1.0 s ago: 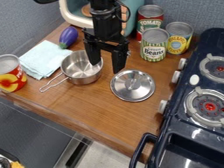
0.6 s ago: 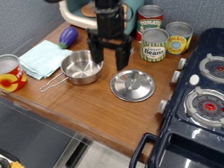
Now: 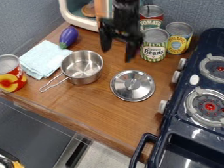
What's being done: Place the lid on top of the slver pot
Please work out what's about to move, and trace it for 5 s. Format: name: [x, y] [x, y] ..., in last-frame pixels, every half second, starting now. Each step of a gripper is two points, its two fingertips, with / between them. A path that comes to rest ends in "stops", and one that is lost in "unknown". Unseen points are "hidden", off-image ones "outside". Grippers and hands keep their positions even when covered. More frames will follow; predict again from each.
round silver lid: [133, 86] [133, 86] [133, 86] [133, 86] [133, 86] [133, 86] [133, 85] [129, 76] [122, 61] [111, 52] [91, 57]
black robot gripper: [106, 51]/[128, 61] [113, 66]/[135, 77] [113, 69]/[135, 80] [113, 72]/[135, 83] [114, 78]/[136, 87] [119, 81]/[135, 89] [126, 84]/[133, 88] [125, 77]/[128, 78] [118, 62]/[122, 63] [107, 54]/[110, 55] [87, 57]/[91, 58]

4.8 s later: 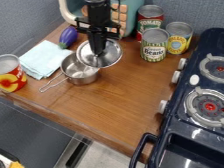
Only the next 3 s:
round silver lid: [99, 53] [82, 62] [80, 64] [78, 66] [80, 65] [82, 64] [82, 64]
black robot gripper: [96, 53]/[99, 54] [78, 61]/[82, 62] [75, 65]/[79, 65] [73, 67]/[77, 68] [76, 65]/[80, 66] [78, 64]/[83, 65] [77, 65]/[91, 65]

